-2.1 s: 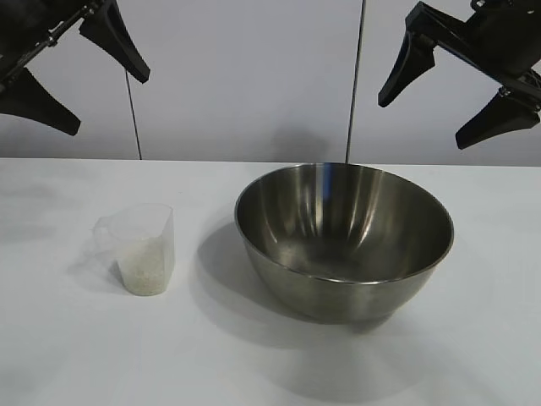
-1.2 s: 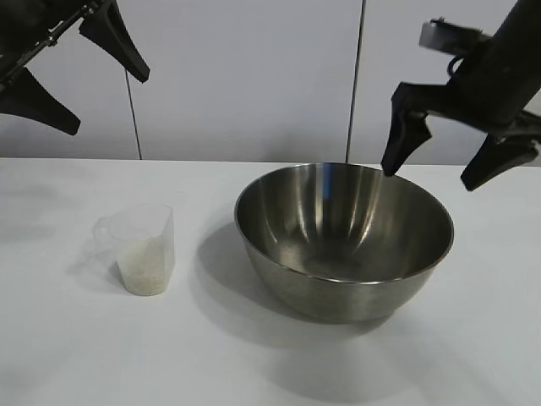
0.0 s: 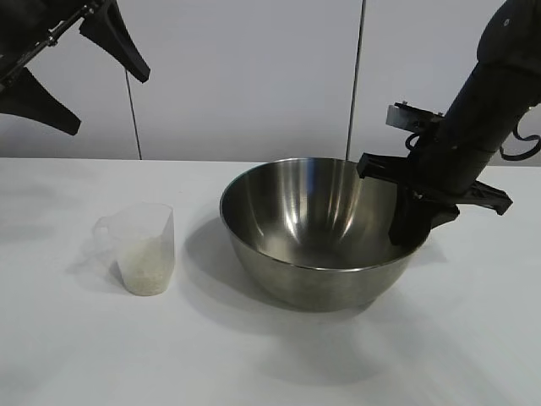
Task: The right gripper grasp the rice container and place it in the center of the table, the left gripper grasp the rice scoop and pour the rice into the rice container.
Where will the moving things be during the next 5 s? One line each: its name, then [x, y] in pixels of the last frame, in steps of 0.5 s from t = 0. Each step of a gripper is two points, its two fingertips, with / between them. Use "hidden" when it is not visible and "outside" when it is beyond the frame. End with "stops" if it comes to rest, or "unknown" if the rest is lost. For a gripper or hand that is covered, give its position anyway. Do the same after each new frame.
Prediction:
stainless steel bowl: [325, 233] [300, 200] [281, 245] [279, 251] stops
left gripper: [146, 79]/[77, 132] [145, 79]/[76, 132] [146, 79]/[77, 132] [145, 79]/[76, 132] [145, 79]/[76, 131] [146, 79]/[76, 131] [146, 79]/[77, 131] [146, 78]/[77, 130] [145, 78]/[76, 129] [146, 75]/[77, 128] [150, 69]/[82, 124]
right gripper: [396, 242]/[411, 239] [376, 215]/[390, 215] [358, 245]/[374, 243] [331, 242]/[389, 248] [390, 160]/[467, 161] outside outside outside outside outside outside

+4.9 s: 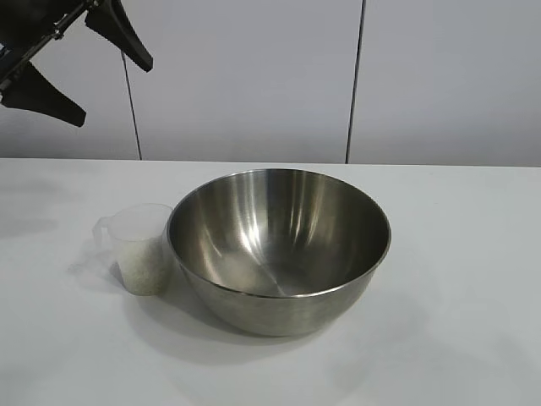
clear plastic rice scoop cup: [139, 248] [139, 248] [139, 248] [139, 248] [139, 248] [139, 248] [140, 248] [143, 248] [144, 247] [138, 245] [132, 239]
left gripper: [150, 69]/[82, 124] outside [41, 52]/[39, 68] [60, 143]/[58, 158] [77, 211]/[79, 223] [84, 233]/[93, 241] [92, 251]/[107, 257] [103, 242]/[114, 255] [107, 232]/[116, 251] [97, 222]/[113, 245] [94, 214]/[118, 241]

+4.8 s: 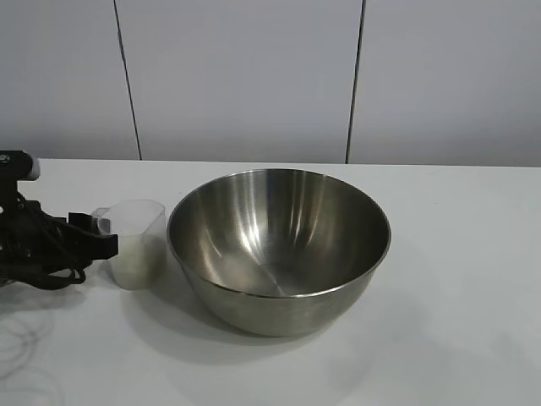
clear plastic rice scoop cup: [134, 243] [128, 230] [126, 214] [158, 125] [240, 138] [250, 148] [255, 157] [250, 160] [261, 169] [288, 166] [382, 89]
left gripper: [95, 218]/[117, 244] [93, 206]/[120, 236] [93, 190]/[123, 225] [126, 87]/[147, 149] [211, 106]/[193, 181] [264, 111]/[223, 167] [304, 119]/[248, 154] [306, 139]/[259, 145] [315, 149]/[270, 155] [336, 130]/[283, 165] [355, 32]/[325, 144]

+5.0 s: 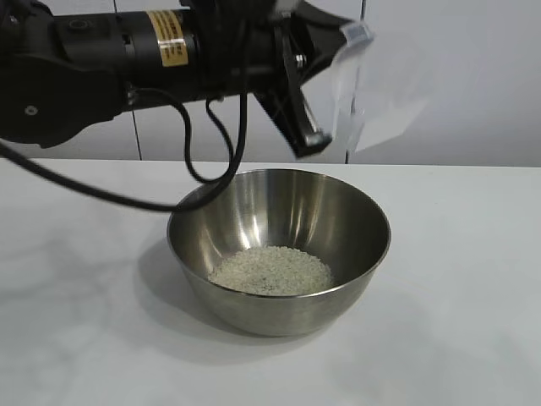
clear plastic rice scoop cup: [382, 89] [267, 139] [152, 190] [108, 221] [111, 239] [113, 257] stops
left gripper: [355, 32]/[325, 144] [237, 98]/[226, 176] [118, 163]/[128, 209] [68, 217]/[84, 243] [64, 262]/[76, 279] [58, 307]/[68, 314] [44, 194]/[46, 206] outside outside outside outside

